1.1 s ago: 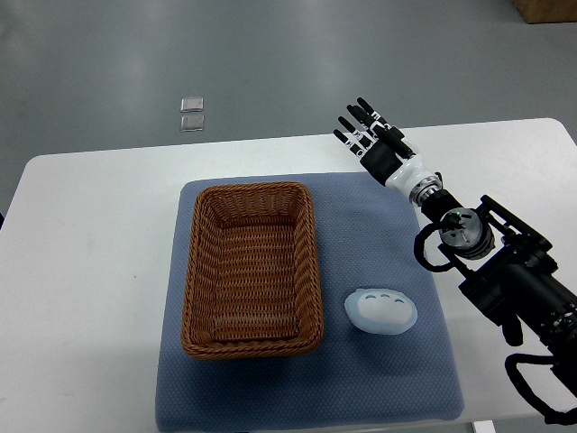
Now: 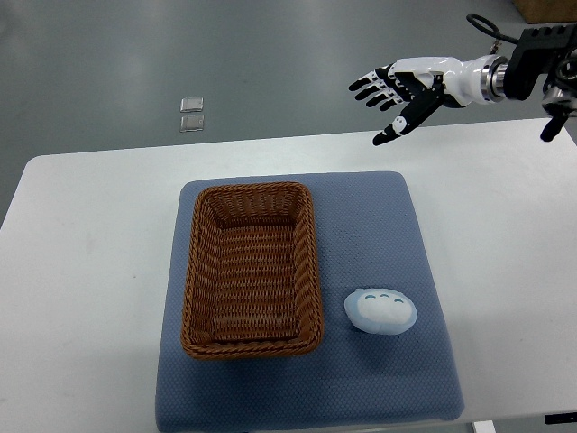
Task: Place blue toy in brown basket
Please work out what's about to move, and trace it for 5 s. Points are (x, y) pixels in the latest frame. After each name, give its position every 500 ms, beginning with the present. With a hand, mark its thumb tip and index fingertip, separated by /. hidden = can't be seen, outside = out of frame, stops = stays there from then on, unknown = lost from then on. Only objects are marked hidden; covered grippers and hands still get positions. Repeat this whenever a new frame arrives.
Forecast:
light blue plush toy: (380, 311) (380, 311) (380, 311) (380, 311) (380, 311) (380, 311) (370, 279) (352, 226) (335, 172) (267, 189) (250, 234)
black and white robot hand: (376, 142)/(351, 88) (440, 192)/(385, 148) (438, 246)/(378, 203) (427, 283)/(377, 238) (416, 311)/(371, 263) (404, 327)/(363, 279) (385, 296)/(350, 252) (361, 238)/(336, 199) (338, 179)/(322, 146) (271, 196)/(254, 165) (251, 241)/(236, 212)

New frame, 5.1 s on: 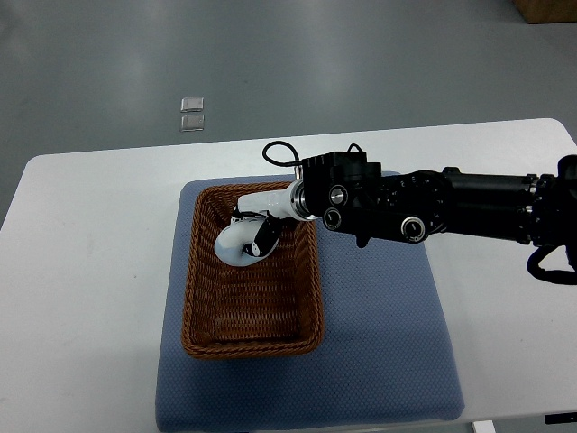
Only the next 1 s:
light blue plush toy: (246, 244) (252, 251) (255, 254)
black and white robot hand: (247, 250)/(233, 222) (251, 218)/(228, 177) (252, 171)/(218, 115)

